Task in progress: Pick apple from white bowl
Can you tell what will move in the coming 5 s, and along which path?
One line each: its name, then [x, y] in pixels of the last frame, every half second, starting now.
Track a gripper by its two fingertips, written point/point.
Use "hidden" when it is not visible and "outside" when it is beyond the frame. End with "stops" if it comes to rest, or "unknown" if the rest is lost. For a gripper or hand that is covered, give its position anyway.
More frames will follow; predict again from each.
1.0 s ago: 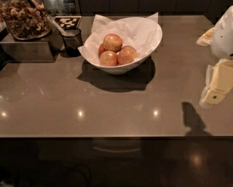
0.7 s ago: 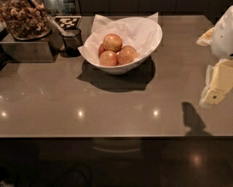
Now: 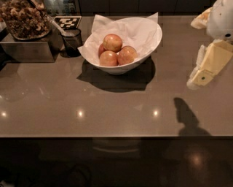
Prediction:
robot gripper with yellow fingers: [191, 86]/[192, 25] [186, 79]/[193, 20] [182, 72]/[193, 15] [170, 63]/[198, 21] [162, 54]/[196, 19] [154, 50]/[188, 18] [137, 50]/[167, 20] [128, 48]/[157, 21] [129, 41]/[146, 21] [122, 46]/[139, 26] [116, 50]/[133, 31]

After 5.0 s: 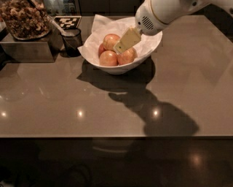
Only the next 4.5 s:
red-yellow apple: [127, 56] [127, 56] [127, 56] [127, 56] [127, 56] [127, 55] [127, 54] [127, 54] [127, 54] [131, 44]
robot gripper with yellow fingers: [116, 50]/[133, 31] [120, 55]/[134, 36] [121, 58]/[135, 40] [118, 59]/[132, 41] [117, 62]/[131, 43] [117, 65]/[130, 46] [118, 65]/[130, 47] [119, 65]/[131, 47] [119, 64]/[131, 47] [124, 51]/[136, 35]

